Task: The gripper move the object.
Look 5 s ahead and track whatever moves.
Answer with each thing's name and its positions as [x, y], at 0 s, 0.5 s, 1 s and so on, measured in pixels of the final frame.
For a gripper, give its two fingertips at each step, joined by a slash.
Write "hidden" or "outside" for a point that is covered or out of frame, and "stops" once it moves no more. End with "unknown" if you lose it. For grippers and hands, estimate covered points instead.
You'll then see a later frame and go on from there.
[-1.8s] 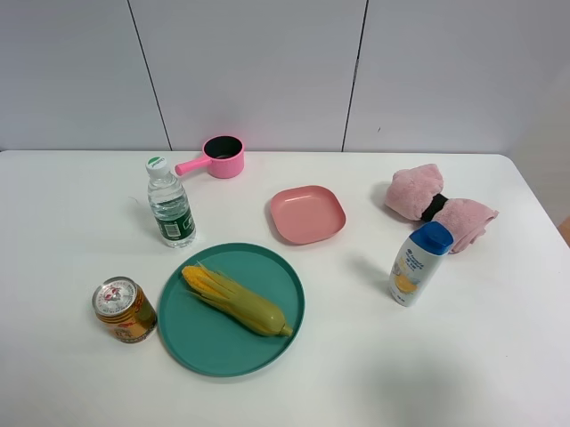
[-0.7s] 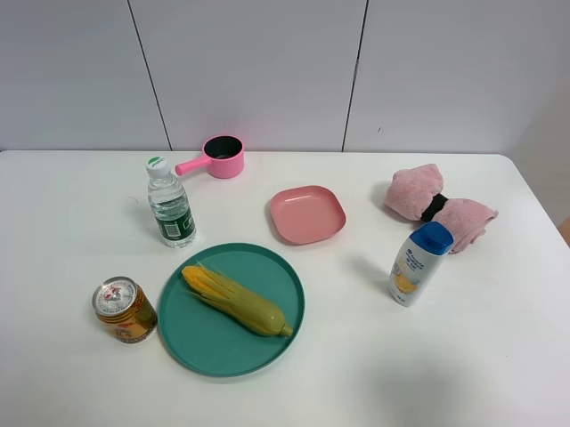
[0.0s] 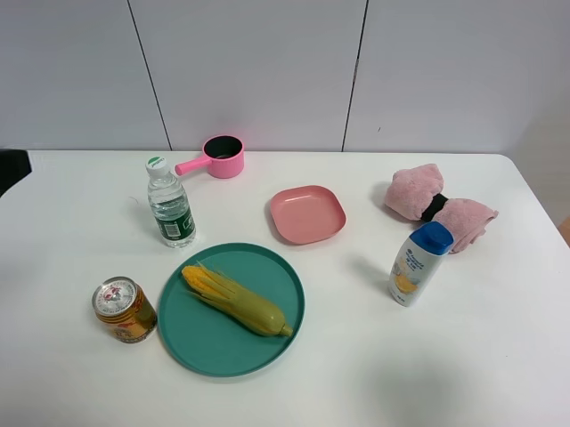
black robot gripper: [31, 168]/[28, 154] [126, 184]/[126, 172] [159, 194]/[156, 183] [181, 200]/[175, 190] [182, 198]/[173, 188] [184, 193]/[170, 183] [190, 182]/[160, 173] [191, 191]/[155, 181] [201, 196]/[162, 184] [210, 191]/[170, 180] [217, 195]/[176, 183]

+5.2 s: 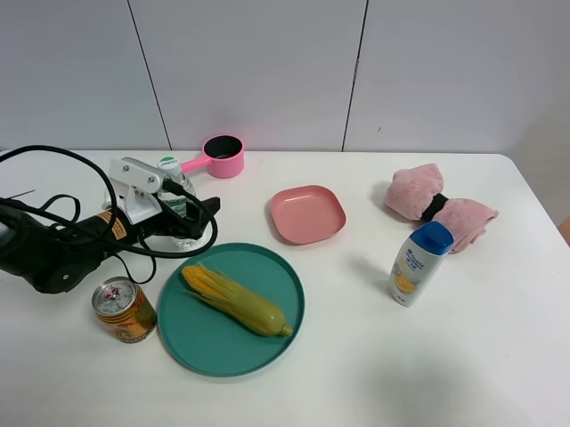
clear water bottle with green label: [181, 206] [179, 205] [179, 205] [179, 205] [185, 204] [189, 186] [220, 141] [269, 147] [295, 126] [313, 144] [311, 177]
black robot gripper: [219, 200]/[178, 188] [219, 206]/[180, 187] [219, 206]/[180, 187] [218, 201]/[179, 183] [210, 192]/[181, 179] [215, 176]/[185, 162] [248, 136]/[216, 120] [296, 143]/[266, 125] [329, 122]/[297, 107] [343, 138]/[314, 125] [341, 173]/[314, 159]

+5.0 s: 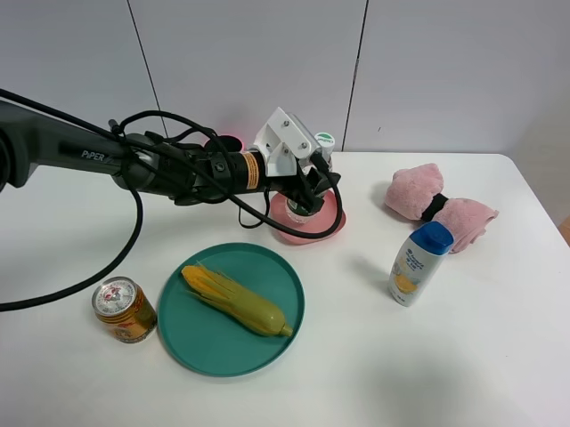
black robot gripper: [340, 176]/[314, 162] [340, 183]/[315, 169] [340, 189]/[315, 173] [341, 187]/[315, 173] [347, 179]/[313, 159] [352, 182]/[309, 154] [335, 168]/[294, 139] [310, 151]/[271, 124] outside outside outside

